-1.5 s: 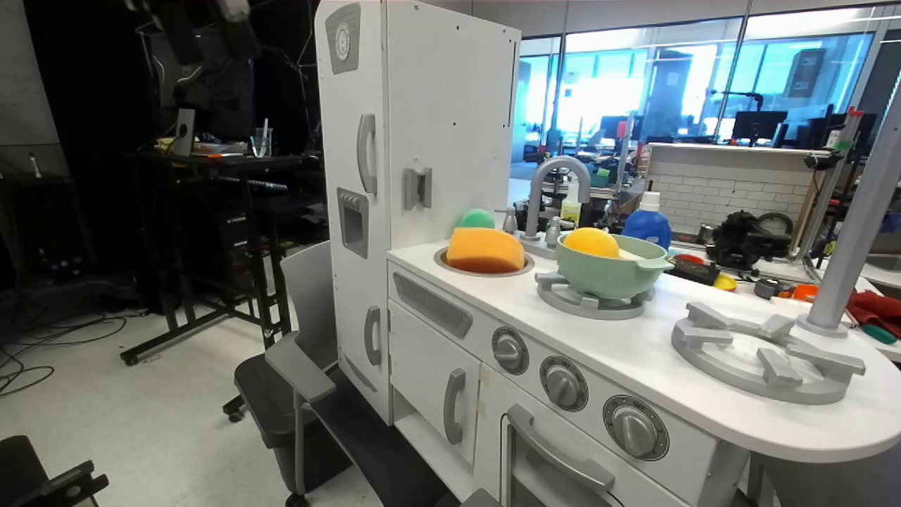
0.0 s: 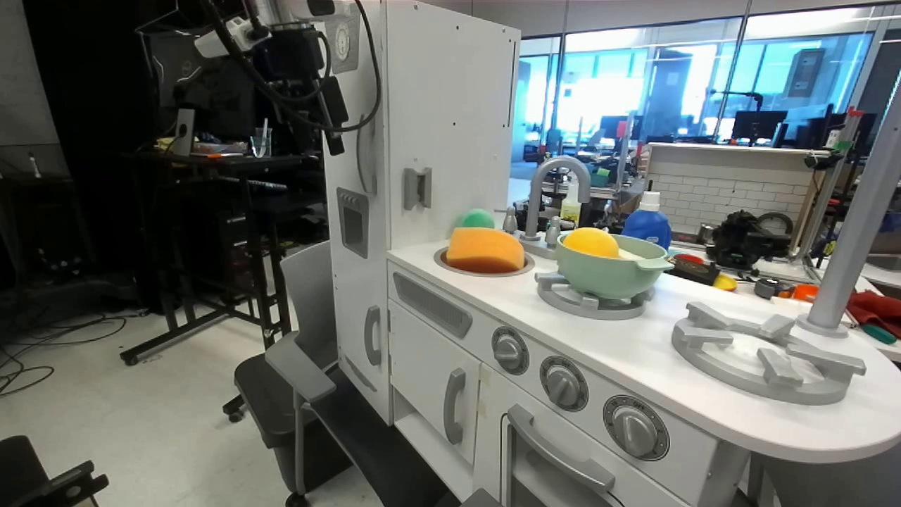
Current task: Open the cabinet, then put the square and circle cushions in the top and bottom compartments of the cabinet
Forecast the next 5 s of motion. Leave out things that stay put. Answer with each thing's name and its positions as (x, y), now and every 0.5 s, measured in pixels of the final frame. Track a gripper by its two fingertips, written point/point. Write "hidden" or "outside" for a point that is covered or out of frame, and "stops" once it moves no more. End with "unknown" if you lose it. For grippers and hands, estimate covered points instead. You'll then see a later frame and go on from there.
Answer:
white cabinet door: (352, 146) (352, 146) (352, 146) (352, 146) (352, 146) (352, 146) (352, 146) (347, 147) (336, 148) (312, 148) (274, 142)
gripper: (339, 154)/(309, 150) (387, 151)/(356, 159) (393, 155)/(362, 167) (388, 154)/(357, 166) (386, 157)/(357, 169) (386, 162)/(359, 172) (384, 166)/(368, 171) (377, 167)/(361, 172) (353, 168)/(338, 172) (322, 170)/(311, 175) (195, 186)/(172, 191)

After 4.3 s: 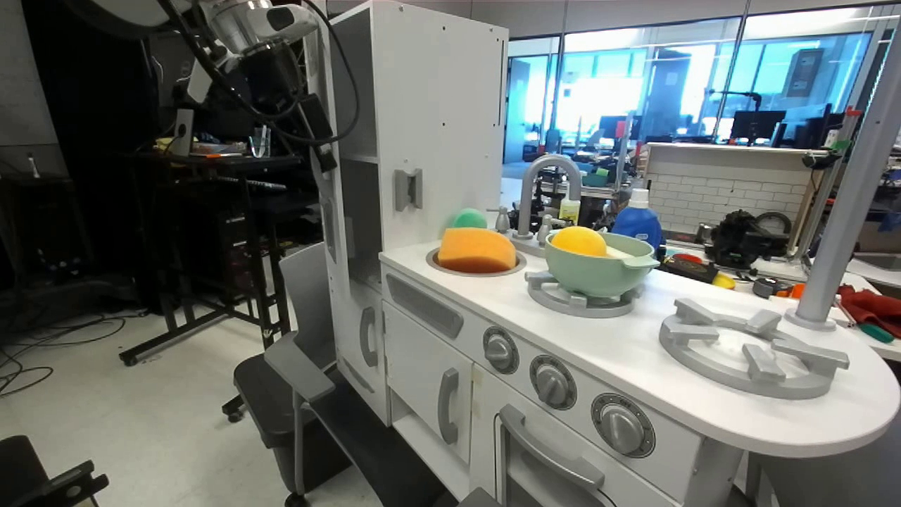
white cabinet door: (325, 149) (285, 145) (253, 138) (289, 132) stops
gripper: (333, 170)/(322, 174) (239, 176)/(221, 183) (173, 189)/(137, 192) (196, 122)/(135, 124) (291, 105)/(223, 108) (393, 170)/(328, 166) (435, 224)/(380, 207) (464, 248)/(426, 219) (473, 257)/(445, 225) (472, 263)/(448, 230) (476, 273)/(456, 237)

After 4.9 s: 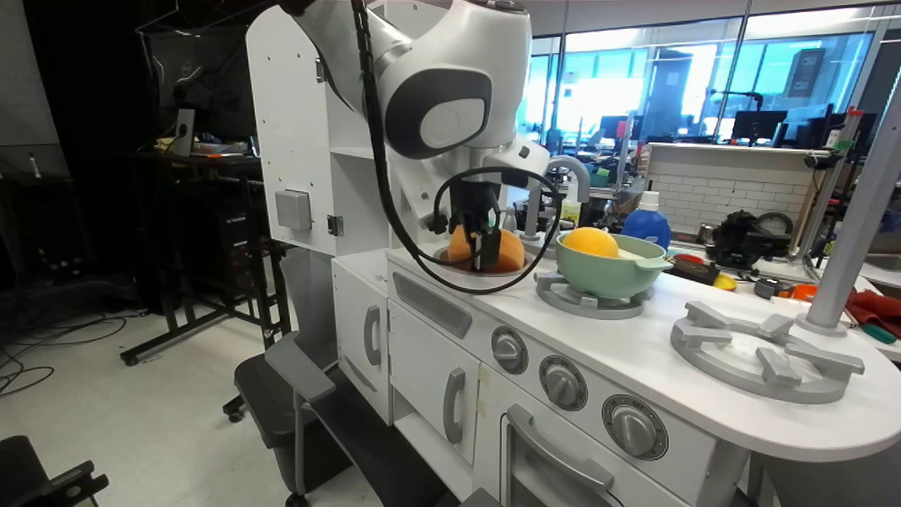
orange square cushion: (486, 251) (484, 252) (466, 236) (440, 216) (335, 163) (297, 140) (333, 135) (373, 122) (391, 115) (402, 118) (398, 120)
gripper: (476, 273)/(455, 237) (471, 274)/(457, 248) (456, 267)/(452, 261) (423, 225)/(419, 223) (306, 158)/(300, 156) (277, 145)/(270, 146) (323, 135)/(318, 138) (370, 126)/(365, 130) (387, 122)/(384, 126) (400, 123)/(396, 127) (409, 116)/(393, 134)

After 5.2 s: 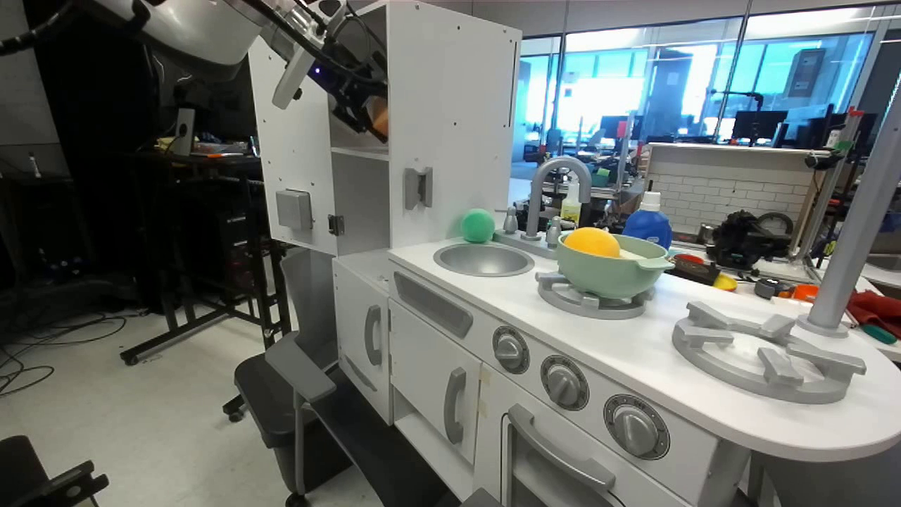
orange square cushion: (396, 121) (380, 124) (376, 126) (374, 129) stops
gripper: (410, 114)/(389, 138) (394, 117)/(365, 147) (376, 113)/(347, 143) (374, 113)/(345, 144) (387, 115)/(356, 147) (332, 113)/(292, 135) (284, 85)/(228, 95) (299, 43)/(226, 46) (379, 93)/(303, 101) (449, 164)/(376, 173) (533, 184)/(460, 197)

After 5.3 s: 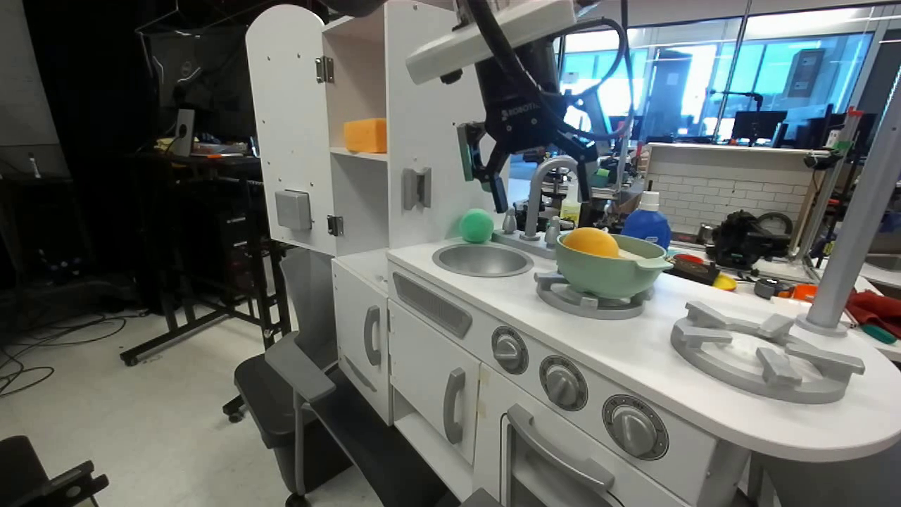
gripper: (585, 200)/(507, 212) (610, 237)/(538, 230) (624, 232)/(554, 218) (632, 241)/(564, 223) (646, 241)/(578, 224) (616, 251)/(553, 233) (615, 252)/(551, 231) (625, 256)/(555, 232) (641, 244)/(568, 222) (630, 259)/(561, 236) (610, 268)/(568, 253)

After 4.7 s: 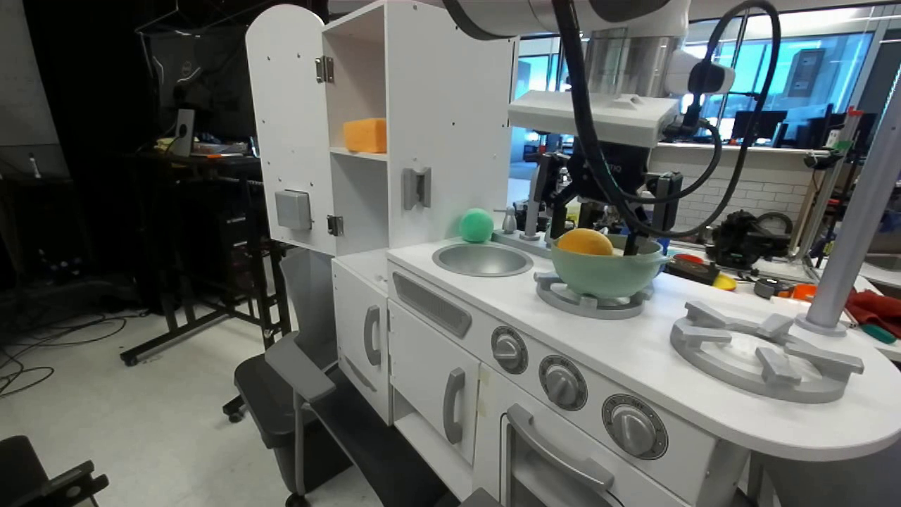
yellow round cushion: (584, 249) (585, 252) (591, 235) (541, 185) (433, 148) (330, 127) (213, 116) (225, 168) (272, 228) (284, 232) (346, 231)
gripper: (626, 264)/(560, 241) (605, 267)/(573, 255) (604, 242)/(590, 238) (565, 191)/(552, 188) (431, 152)/(420, 149) (337, 137)/(324, 133) (217, 121)/(201, 115) (233, 178)/(218, 178) (279, 226)/(267, 231) (290, 228)/(281, 234) (351, 223)/(346, 231)

